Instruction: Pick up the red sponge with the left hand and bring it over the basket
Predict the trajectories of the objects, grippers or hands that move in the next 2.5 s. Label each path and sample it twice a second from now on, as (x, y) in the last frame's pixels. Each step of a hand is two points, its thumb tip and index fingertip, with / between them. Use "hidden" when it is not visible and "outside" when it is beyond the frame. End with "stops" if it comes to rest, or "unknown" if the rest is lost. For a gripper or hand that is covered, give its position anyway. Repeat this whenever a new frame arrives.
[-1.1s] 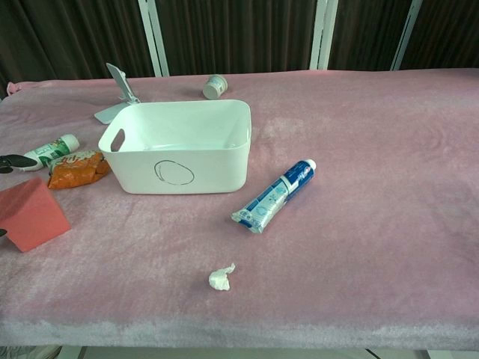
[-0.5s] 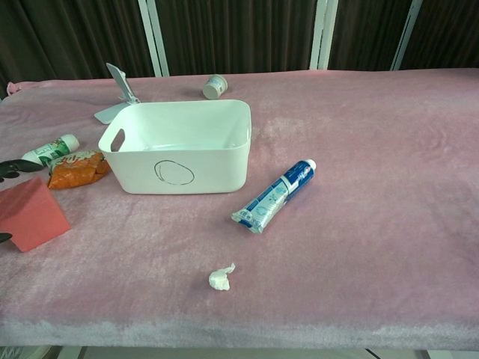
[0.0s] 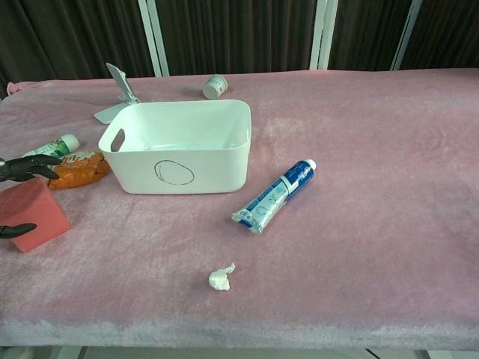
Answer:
red sponge: (30, 214) (28, 207) (34, 87) (159, 78) (192, 130) (204, 146)
left robot hand: (37, 226)/(62, 162) (40, 212)/(59, 179) (45, 96)/(57, 58) (174, 89)/(182, 28) (181, 110)/(191, 34) outside

